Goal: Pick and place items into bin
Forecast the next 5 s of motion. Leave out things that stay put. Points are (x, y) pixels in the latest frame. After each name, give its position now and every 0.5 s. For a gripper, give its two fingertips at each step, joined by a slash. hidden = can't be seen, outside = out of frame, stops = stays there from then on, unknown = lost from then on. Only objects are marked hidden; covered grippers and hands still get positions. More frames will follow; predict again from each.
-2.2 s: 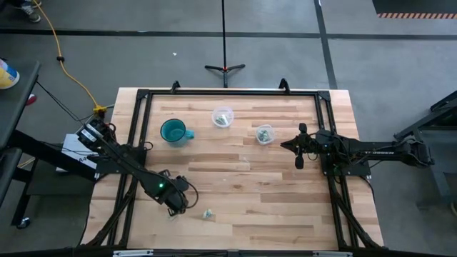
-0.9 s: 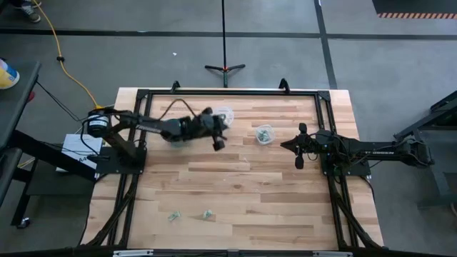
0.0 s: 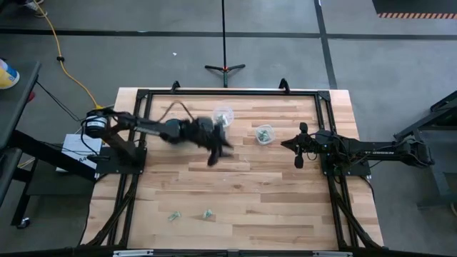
green wrapped candy: (207, 213) hidden hidden hidden (207, 213) hidden hidden hidden hidden hidden (223, 119)
robot's left gripper: (234, 148)/(233, 157) (222, 203)/(221, 211) (220, 225)/(220, 233) (210, 211)/(213, 224) (206, 209)/(210, 220) (207, 213)/(208, 217) (224, 174)/(224, 175) (226, 122)/(226, 123) (225, 114)/(227, 120) (220, 159)/(221, 167) (184, 209)/(187, 213)

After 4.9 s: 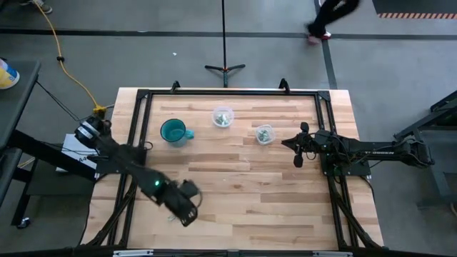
green wrapped candy: (174, 216) hidden hidden hidden hidden hidden hidden (221, 119) stops
robot's left gripper: (190, 203)/(194, 209) (177, 216)/(180, 219) (175, 213)/(182, 220) (174, 214)/(179, 220) (206, 186)/(207, 188) (231, 128)/(231, 129) (227, 113)/(229, 119) (241, 146)/(241, 147) (222, 151)/(222, 154) (188, 140)/(188, 143) (181, 141)/(181, 144)

